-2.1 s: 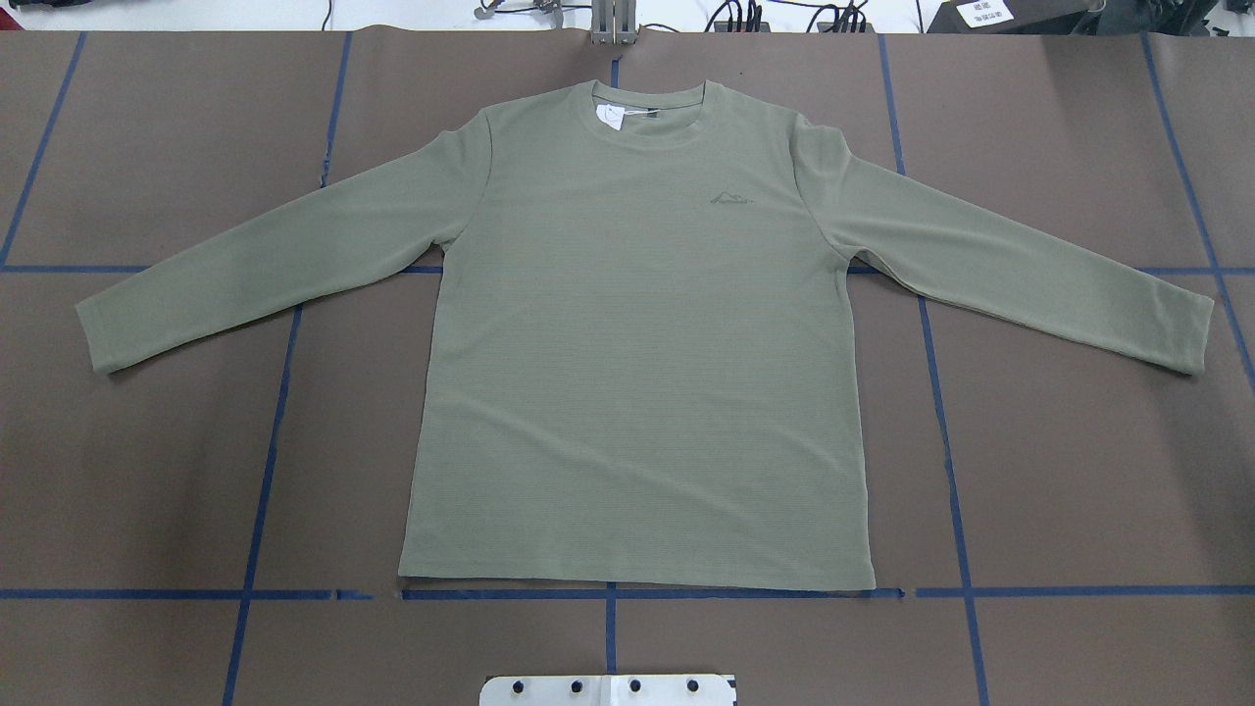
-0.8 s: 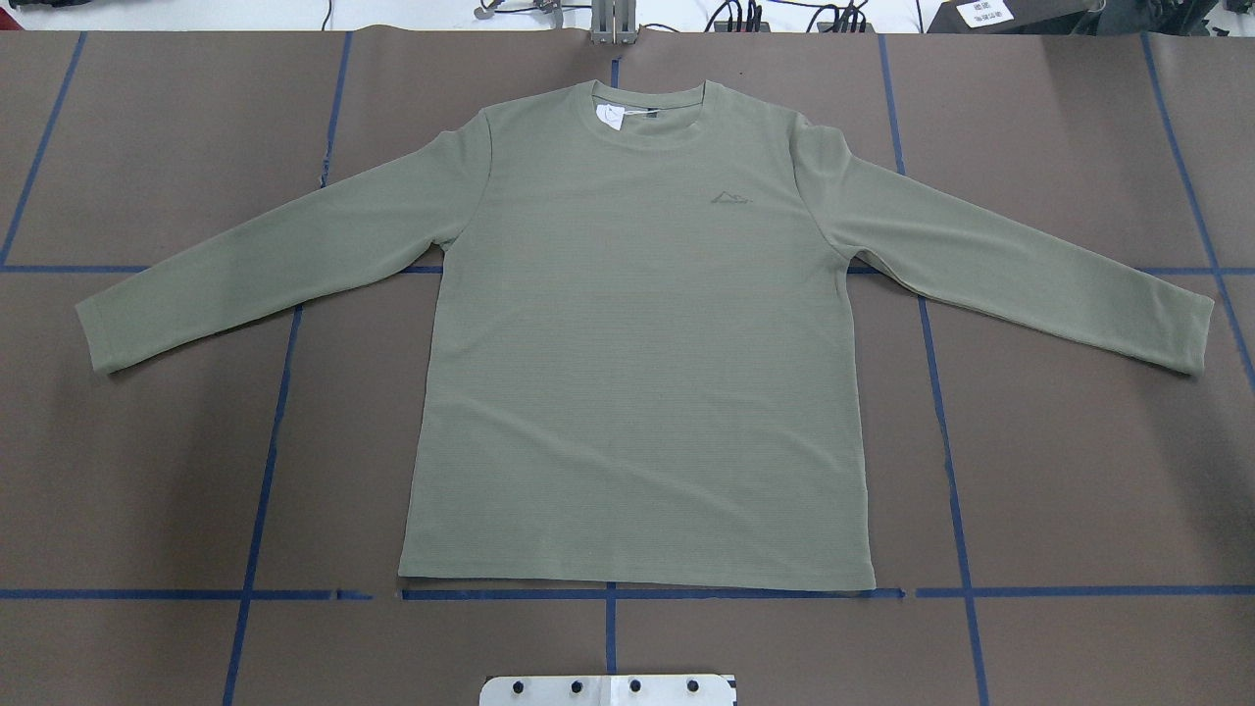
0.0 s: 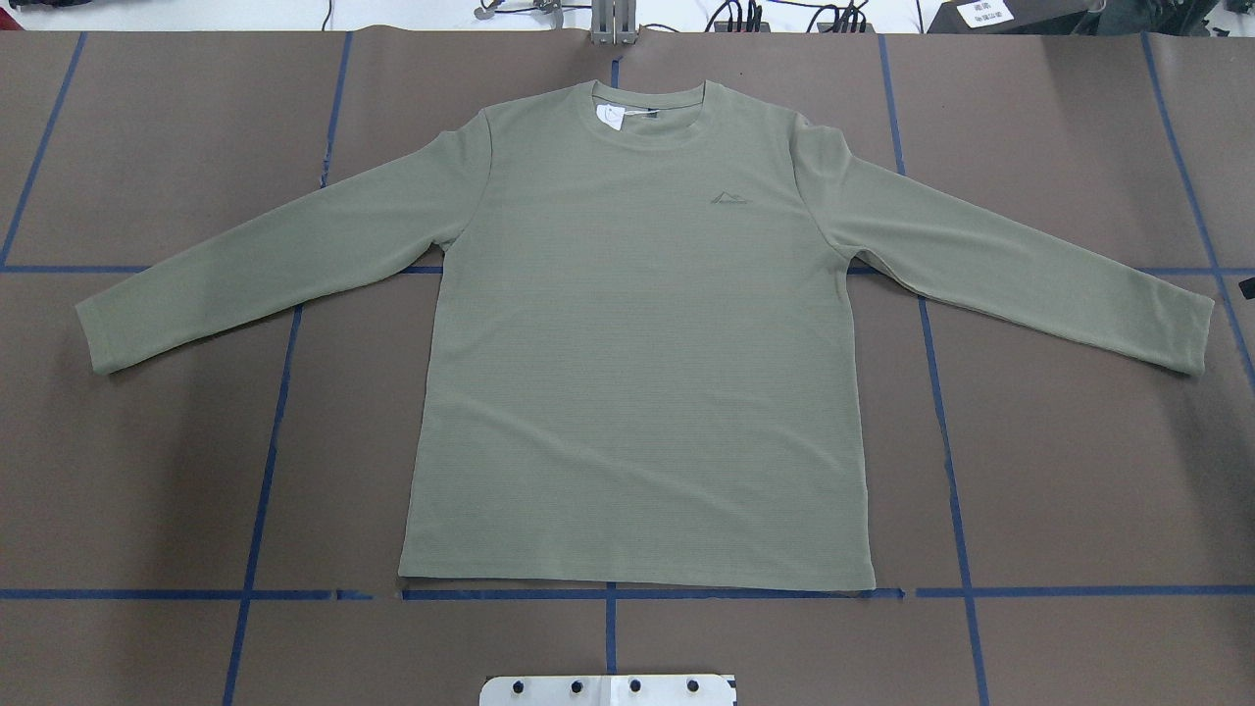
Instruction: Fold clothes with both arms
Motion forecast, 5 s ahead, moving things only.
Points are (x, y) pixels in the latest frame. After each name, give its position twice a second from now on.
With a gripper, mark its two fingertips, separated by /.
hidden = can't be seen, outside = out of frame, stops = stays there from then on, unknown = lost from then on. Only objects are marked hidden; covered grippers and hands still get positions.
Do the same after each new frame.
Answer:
robot's right gripper: (1245, 287)/outside (1204, 289)/outside (1185, 303)/(1244, 288) (1178, 324)/(1236, 309) (1172, 326)/(1230, 311) (1171, 326)/(1227, 312) (1175, 332)/(1228, 319) (1183, 331)/(1206, 325) (1179, 319)/(1181, 318) (1165, 281)/(1167, 280) (1050, 183)/(1052, 183)

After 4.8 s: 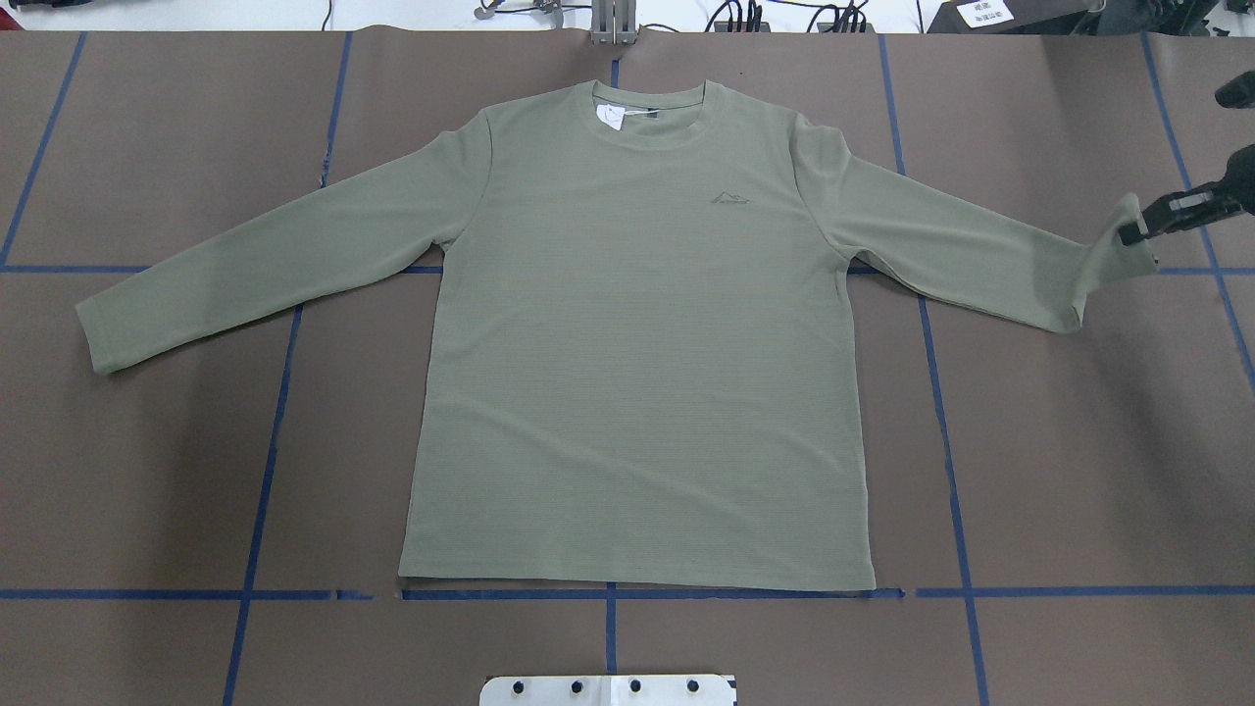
olive green long-sleeve shirt: (633, 326) (614, 324) (594, 328) (587, 333) stops
robot's left gripper: outside outside outside outside outside outside outside outside outside outside/(38, 231) (49, 309)/(117, 299)
robot's right gripper: (1123, 236)/(1125, 235) (931, 157)/(933, 157) (714, 115)/(717, 115) (526, 185)/(529, 185) (491, 251)/(494, 251) (466, 277)/(469, 276) (456, 278)/(461, 277) (361, 268)/(431, 265) (399, 252)/(483, 255) (601, 222)/(682, 227) (816, 221)/(899, 217)

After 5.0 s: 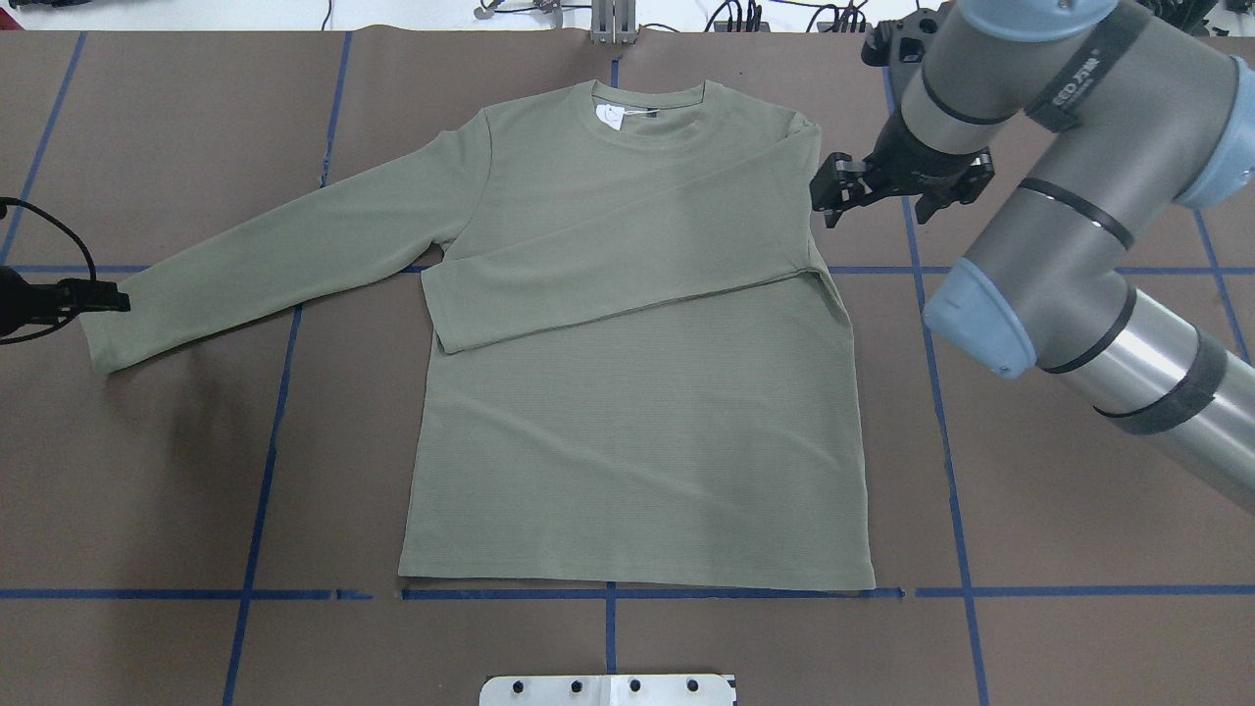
olive green long-sleeve shirt: (586, 335) (586, 335) (586, 335) (586, 335) (586, 335) (586, 335) (587, 335) (590, 335) (606, 335) (618, 337) (628, 341)
robot's left gripper: (53, 313)/(121, 302) (63, 333)/(131, 319) (52, 341)/(121, 328) (54, 341)/(120, 330) (68, 339)/(115, 331) (82, 337)/(110, 331) (100, 332)/(102, 331) (123, 323)/(125, 323) (204, 262)/(206, 262) (305, 188)/(307, 188) (440, 111)/(442, 110)
robot's right gripper: (828, 221)/(910, 216) (938, 232)/(1019, 220) (950, 235)/(1030, 222) (950, 235)/(1030, 222) (950, 234)/(1031, 221) (951, 233)/(1032, 220) (955, 234)/(1037, 221) (990, 241)/(1073, 229) (1070, 267)/(1154, 252) (1151, 292)/(1237, 277) (1178, 302)/outside

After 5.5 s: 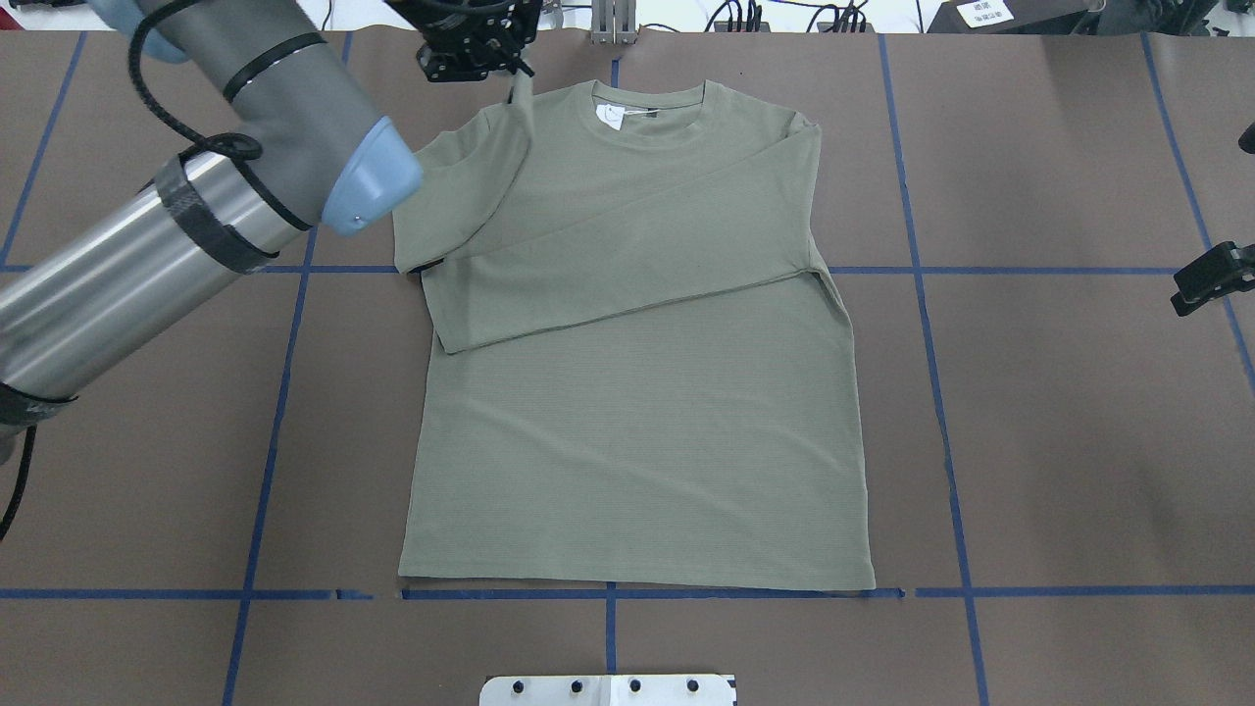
robot's left gripper: (611, 95)/(613, 93) (712, 206)/(714, 204) (745, 241)/(747, 239) (789, 313)/(830, 281) (716, 315)/(782, 275) (595, 315)/(665, 289) (458, 338)/(533, 325) (403, 352)/(480, 341) (388, 360)/(466, 350) stops
robot's right gripper: (1182, 308)/outside (1183, 310)/outside (1178, 305)/outside (1166, 294)/(1251, 281) (1152, 285)/(1236, 272) (1062, 295)/(1144, 294) (948, 370)/(1028, 376) (864, 496)/(946, 506) (828, 549)/(907, 555) (812, 552)/(889, 557) (817, 554)/(890, 559)

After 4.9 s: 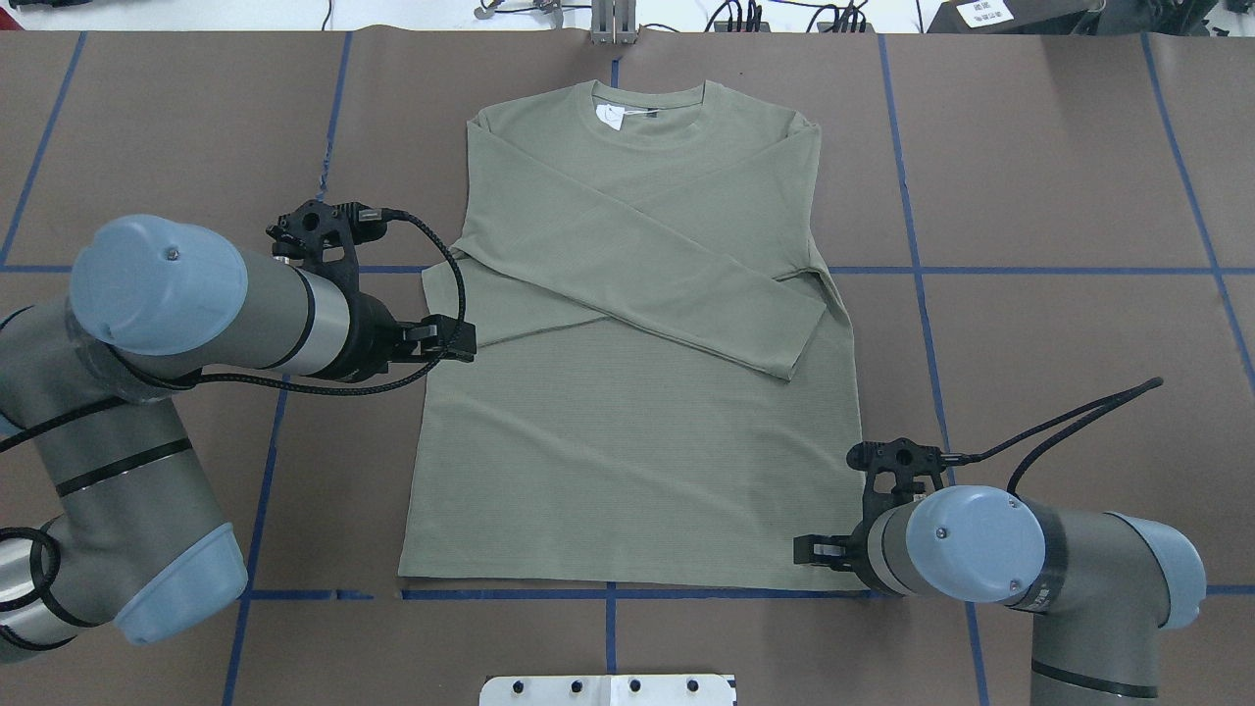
robot's left gripper: (390, 361)/(467, 352) (390, 361)/(468, 351) (393, 362)/(470, 352) (397, 361)/(474, 352) (394, 362)/(471, 353) (382, 379)/(459, 369) (395, 493)/(471, 478) (398, 554)/(471, 539) (382, 558)/(450, 545) (386, 561)/(443, 549) (398, 563)/(439, 555)
robot's right gripper: (815, 553)/(890, 559) (824, 558)/(883, 563) (828, 565)/(879, 569) (833, 571)/(878, 575) (852, 573)/(856, 573) (841, 569)/(846, 569) (835, 554)/(840, 555) stops

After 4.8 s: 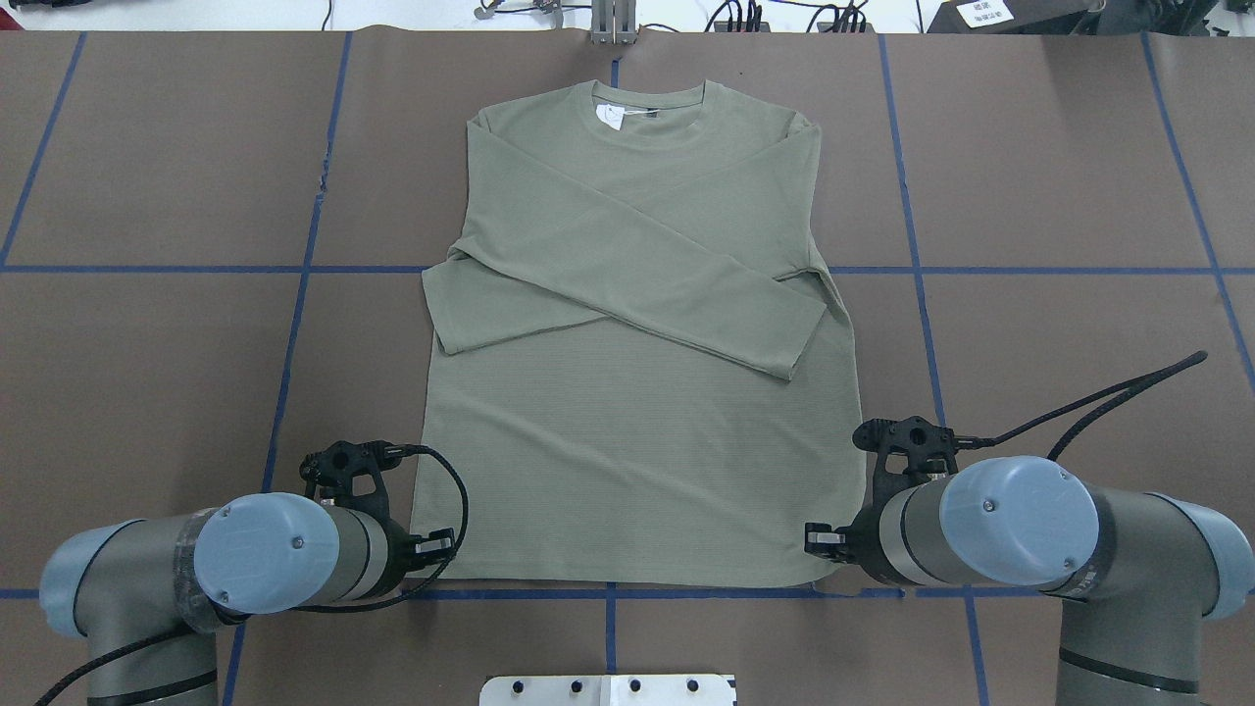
olive green long-sleeve shirt: (641, 347) (641, 347) (641, 347) (637, 360) (627, 409) (621, 397) (615, 382) (613, 345) (612, 326) (610, 317) (610, 312)
robot's left gripper: (392, 561)/(441, 551) (406, 565)/(434, 560) (424, 567)/(427, 566) (405, 575)/(407, 574) (369, 661)/(372, 660) outside (370, 557)/(373, 556) (359, 396)/(362, 395) (361, 309)/(364, 308) (381, 261)/(384, 260) (386, 223)/(388, 222)
robot's right gripper: (835, 549)/(840, 550) (836, 547)/(840, 548) (834, 547)/(839, 548) (845, 558)/(849, 559) (874, 610)/(879, 610) (882, 627)/(887, 627) (865, 496)/(870, 497) (832, 357)/(837, 358) (808, 241)/(813, 243) (791, 196)/(796, 197) (781, 191)/(784, 193)

